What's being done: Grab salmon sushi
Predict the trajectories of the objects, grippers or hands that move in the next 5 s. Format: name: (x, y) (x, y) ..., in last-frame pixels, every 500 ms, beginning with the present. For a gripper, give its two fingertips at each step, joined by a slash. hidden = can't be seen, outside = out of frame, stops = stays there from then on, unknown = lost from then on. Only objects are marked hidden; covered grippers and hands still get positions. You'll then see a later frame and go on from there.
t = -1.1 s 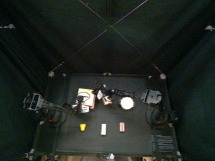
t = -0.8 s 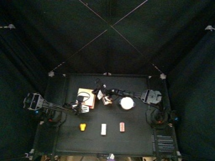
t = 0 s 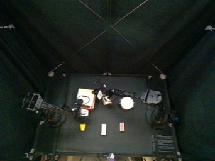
wooden drawer with red front: (86, 104) (85, 109) (85, 110) stops
robot's left gripper: (84, 112)/(88, 113) (83, 117)/(87, 118) (83, 118)/(87, 119) (82, 118)/(89, 120) (83, 118)/(89, 120) (83, 118)/(89, 121) (82, 115)/(87, 119) (86, 112)/(88, 117) (84, 107)/(85, 114) (85, 103)/(86, 111) (85, 104)/(86, 112)
robot's right gripper: (92, 93)/(93, 91) (92, 93)/(93, 91) (92, 93)/(93, 91) (92, 93)/(93, 91) (92, 93)/(93, 91) (92, 93)/(93, 91) (92, 93)/(93, 91) (91, 91)/(93, 89) (95, 102)/(96, 100) (107, 114)/(108, 113) (122, 121)/(124, 120)

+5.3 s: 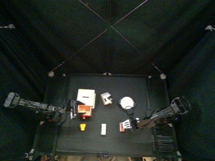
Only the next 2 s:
robot's right gripper: (123, 124)/(126, 123) (121, 125)/(127, 123) (120, 127)/(126, 125) stops

